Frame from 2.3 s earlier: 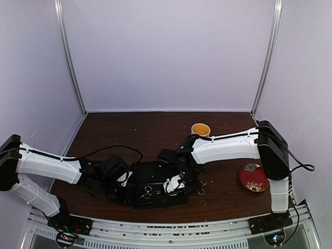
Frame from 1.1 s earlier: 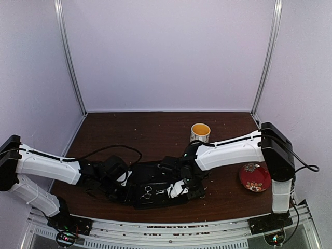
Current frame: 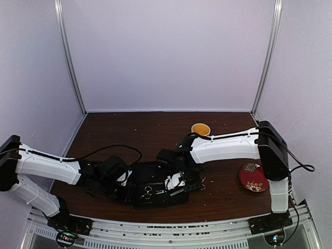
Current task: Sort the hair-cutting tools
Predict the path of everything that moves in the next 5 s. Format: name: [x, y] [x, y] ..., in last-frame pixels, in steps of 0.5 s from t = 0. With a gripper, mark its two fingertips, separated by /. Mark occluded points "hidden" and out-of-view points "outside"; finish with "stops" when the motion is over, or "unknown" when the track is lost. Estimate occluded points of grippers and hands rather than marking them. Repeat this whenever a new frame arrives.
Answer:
silver hair scissors: [190, 188] [188, 189] [181, 193] [175, 196] [169, 198] [168, 200] [170, 200] [173, 197] [175, 196] [174, 198] [171, 199]
robot's right gripper: [194, 188]/[193, 184] [193, 189]/[192, 186] [184, 191]/[183, 187] [178, 196]/[177, 193] [171, 200]/[170, 196] [172, 200]/[171, 194] [175, 200]/[174, 196] [179, 195]/[179, 191] [179, 197]/[179, 193] [177, 199]/[177, 195] [173, 200]/[173, 196]

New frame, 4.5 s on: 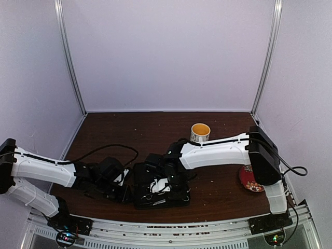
robot's left gripper: [132, 199]/[134, 200] [132, 201]/[134, 201] [132, 201]/[135, 201] [132, 201]/[135, 201] [133, 201]/[135, 201] [134, 201]/[136, 201] [124, 191]/[131, 193] [117, 147]/[132, 149] [122, 99]/[140, 102] [117, 93]/[131, 97] [139, 154]/[146, 157]
robot's right gripper: [177, 199]/[177, 195] [173, 199]/[173, 195] [173, 201]/[173, 195] [183, 196]/[183, 188] [180, 199]/[179, 191] [177, 199]/[177, 191] [175, 188]/[176, 176] [194, 141]/[206, 121] [204, 134]/[217, 114] [214, 123]/[228, 102] [205, 165]/[209, 150]

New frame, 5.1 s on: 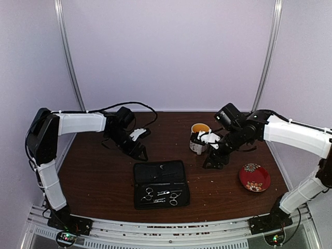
black zippered tool case: [161, 185] [161, 184] [161, 190] [161, 195] [161, 195] [161, 196] [161, 190] [162, 183] stops
robot's left gripper: [138, 156]/[147, 160] [142, 170]/[147, 172] [152, 178]/[156, 182] [150, 193]/[154, 196] [135, 170]/[142, 173] [122, 181]/[130, 183] [121, 183]/[129, 185] [127, 182]/[133, 186] [129, 179]/[135, 183] [135, 181]/[136, 181] [133, 188]/[133, 189]
robot's right gripper: [204, 167]/[208, 153] [201, 168]/[205, 156] [199, 170]/[202, 158] [192, 190]/[192, 180] [182, 200]/[180, 192] [170, 203]/[169, 198] [172, 199]/[171, 195] [177, 183]/[177, 179] stops

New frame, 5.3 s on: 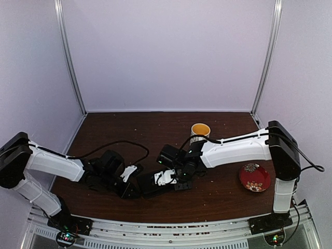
black zippered tool case: [163, 182] [163, 180] [161, 173] [158, 173] [158, 172] [161, 174] [161, 178] [160, 179] [158, 180] [157, 179] [152, 171]
robot's left gripper: [140, 196]/[140, 196] [135, 190]/[136, 190] [133, 173]/[133, 173] [129, 174]/[129, 174] [131, 186]/[131, 186] [140, 176]/[140, 177] [140, 173]/[140, 173] [140, 173]/[141, 174] [142, 192]/[142, 192] [142, 193]/[143, 193] [133, 170]/[133, 170]
robot's right gripper: [177, 184]/[177, 181] [183, 187]/[182, 179] [189, 178]/[188, 170] [184, 181]/[182, 173] [183, 181]/[182, 176] [173, 198]/[172, 192] [175, 199]/[172, 185] [172, 203]/[167, 186] [169, 198]/[166, 185] [170, 199]/[167, 186] [159, 204]/[154, 183]

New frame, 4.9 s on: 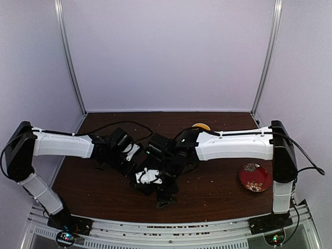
black zippered tool case: [152, 172] [155, 167] [154, 166] [154, 165] [154, 165] [153, 166] [154, 168] [156, 167] stops
robot's left gripper: [134, 172]/[134, 172] [135, 164]/[135, 164] [135, 164]/[135, 164] [135, 164]/[135, 164] [127, 169]/[127, 170] [125, 179]/[125, 179] [136, 186]/[137, 186] [132, 180]/[133, 180] [129, 167]/[129, 168] [128, 170]/[128, 170] [128, 178]/[128, 178]
robot's right gripper: [158, 207]/[152, 185] [171, 183]/[168, 164] [165, 175]/[159, 158] [164, 172]/[159, 160] [164, 171]/[161, 162] [165, 171]/[162, 162] [169, 171]/[166, 162] [168, 173]/[166, 164] [169, 174]/[167, 163] [170, 171]/[168, 162] [170, 170]/[169, 162]

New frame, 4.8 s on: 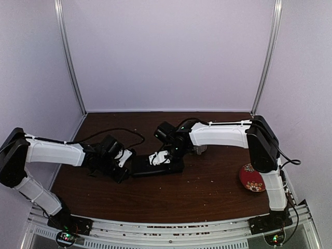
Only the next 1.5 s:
robot's left gripper: [128, 177]/[128, 177] [122, 175]/[125, 177] [100, 117]/[111, 122] [85, 107]/[107, 115]
robot's right gripper: [170, 171]/[169, 162] [172, 170]/[172, 160] [189, 124]/[197, 104] [234, 100]/[255, 93]

